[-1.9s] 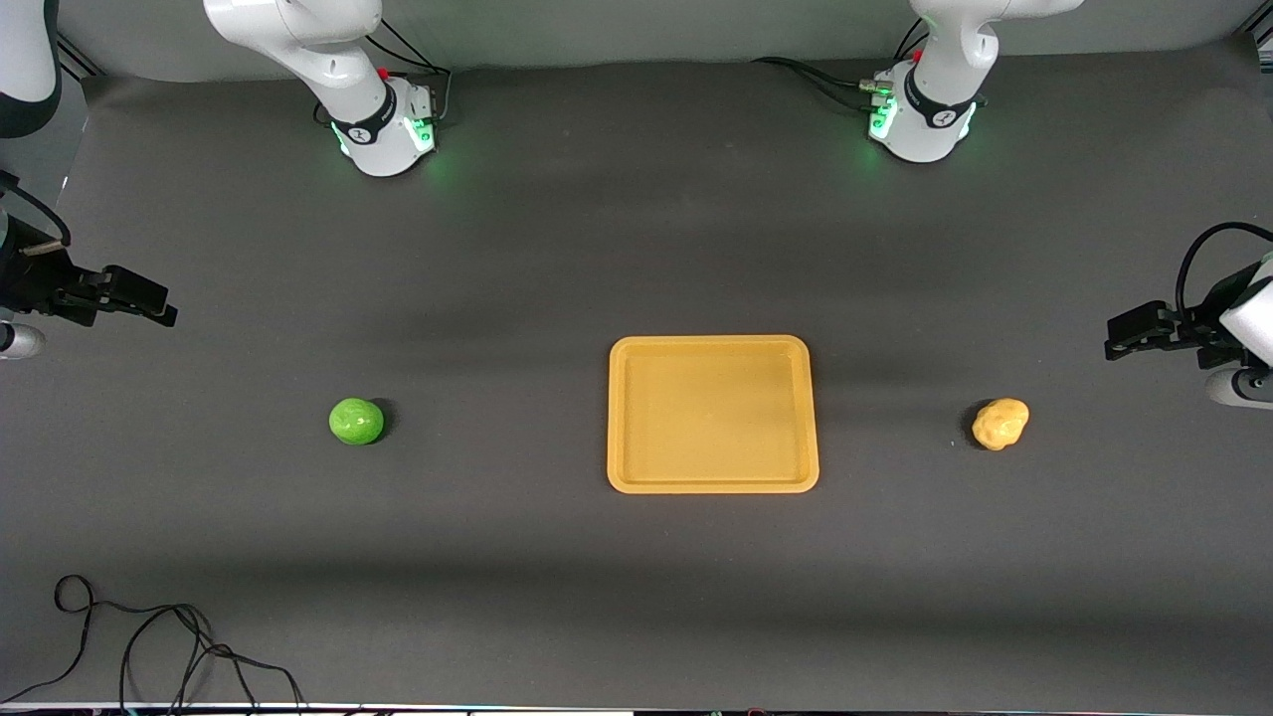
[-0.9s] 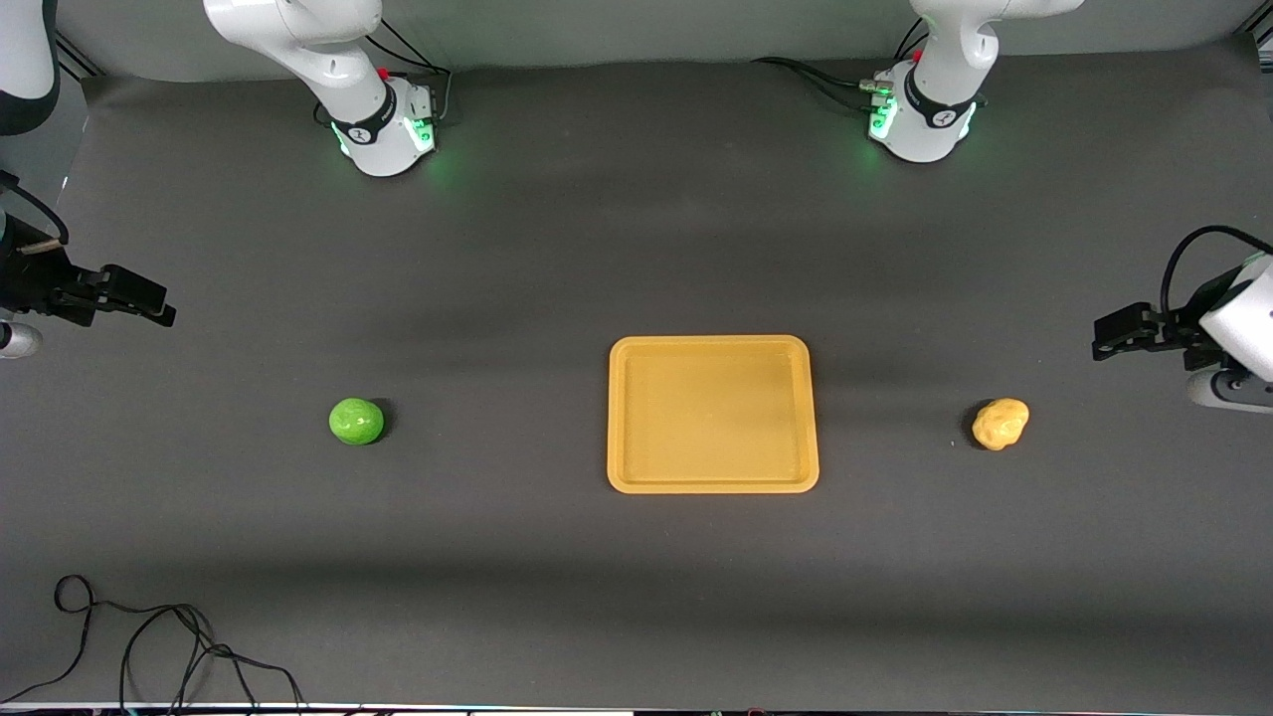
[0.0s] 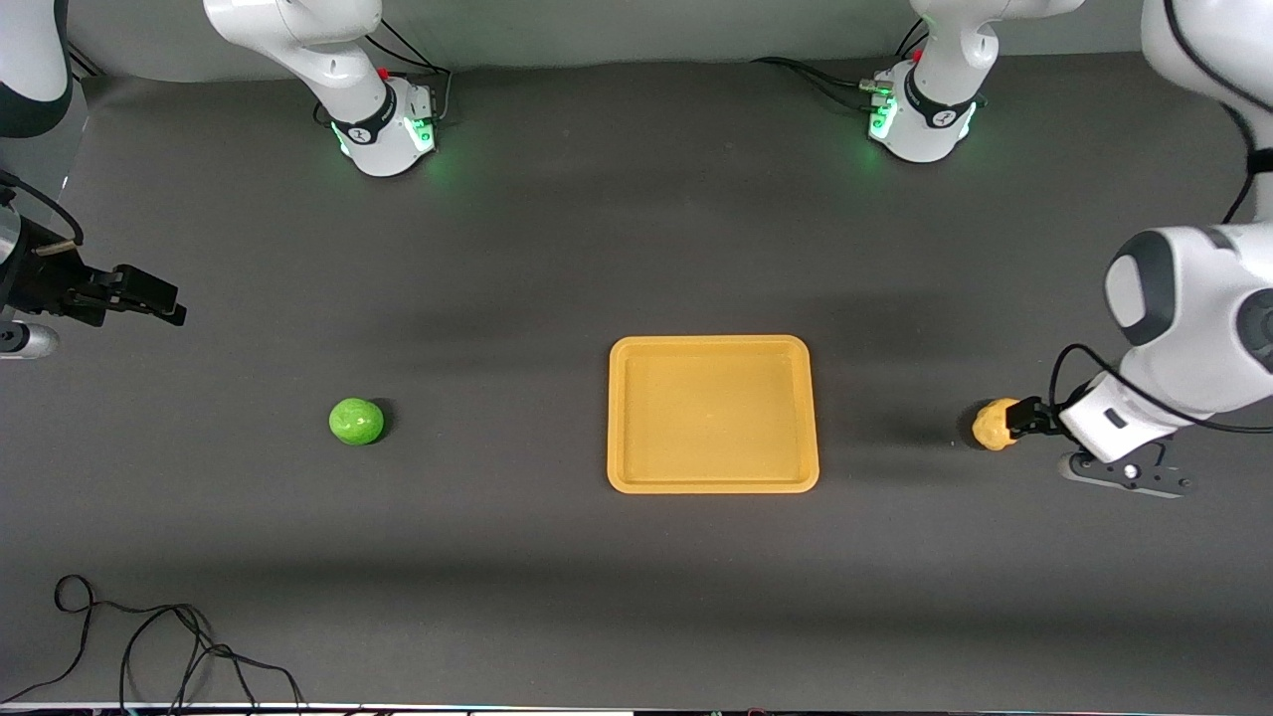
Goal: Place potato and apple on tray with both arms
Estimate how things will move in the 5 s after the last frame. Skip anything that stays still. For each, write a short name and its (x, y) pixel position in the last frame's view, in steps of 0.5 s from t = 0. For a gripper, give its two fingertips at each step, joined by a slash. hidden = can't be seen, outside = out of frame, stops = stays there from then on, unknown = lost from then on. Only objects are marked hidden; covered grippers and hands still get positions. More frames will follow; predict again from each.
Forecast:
yellow potato: (1000, 424) (1000, 424) (1000, 424) (1001, 424) (1002, 427) (937, 422) (832, 406) hidden hidden (764, 416) (764, 416)
robot's left gripper: (1016, 433)/(1083, 444) (998, 433)/(1059, 448) (986, 422)/(1043, 434) (979, 425)/(1035, 436) (980, 430)/(1020, 438) (929, 426)/(967, 430) (806, 406)/(846, 405) (764, 419)/(803, 414) (747, 428)/(784, 423) (741, 433)/(788, 426) (743, 435)/(795, 426)

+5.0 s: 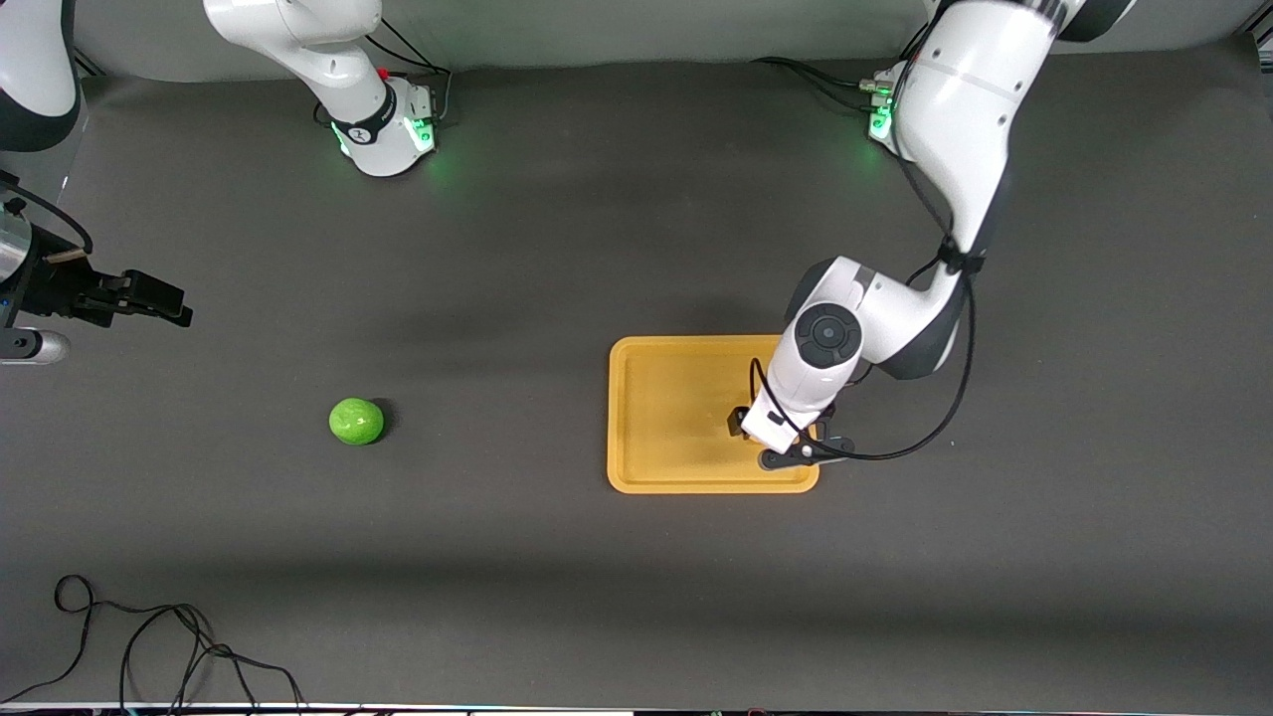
green apple: (356, 420) (356, 420) (356, 420) (356, 420) (355, 421) (332, 425) (385, 422) (513, 413) (606, 407) (684, 402) (691, 407)
robot's left gripper: (745, 434)/(798, 425) (875, 397)/(948, 399) (1089, 333)/(1174, 343) (1159, 312)/(1248, 320) (1164, 316)/(1254, 322) (1165, 322)/(1254, 319) (1168, 324)/(1258, 322) (1176, 325)/(1267, 321) (1183, 325)/outside (1199, 322)/outside (1196, 324)/outside
robot's right gripper: (114, 319)/(186, 319) (188, 355)/(257, 353) (272, 414)/(330, 413) (314, 420)/(366, 419) (325, 416)/(370, 416) (320, 422)/(360, 421) (258, 428)/(309, 424) (446, 409)/(500, 406) (624, 380)/(673, 381) (671, 390)/(715, 390) (665, 400)/(706, 400)

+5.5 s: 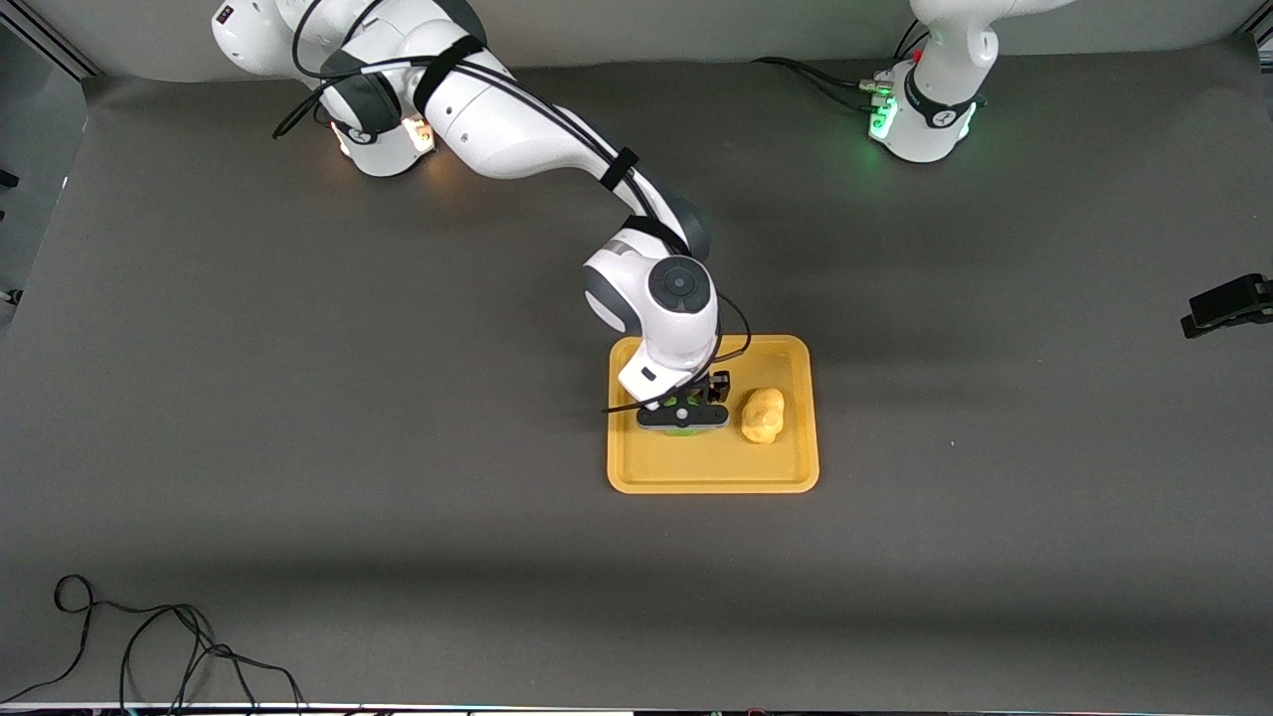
robot's left gripper: (1189, 329)/outside (1167, 338)/(1257, 336) (1163, 340)/(1249, 338) (1174, 339)/(1263, 336) (1141, 353)/(1222, 342) stops
robot's right gripper: (658, 407)/(699, 407) (654, 408)/(707, 407) (650, 401)/(709, 400) (523, 382)/(598, 379) (325, 345)/(409, 335) (156, 327)/(236, 318) (82, 322)/(159, 321) (75, 321)/(152, 322) (82, 322)/(159, 321) (84, 313)/(161, 313) (85, 308)/(161, 308)

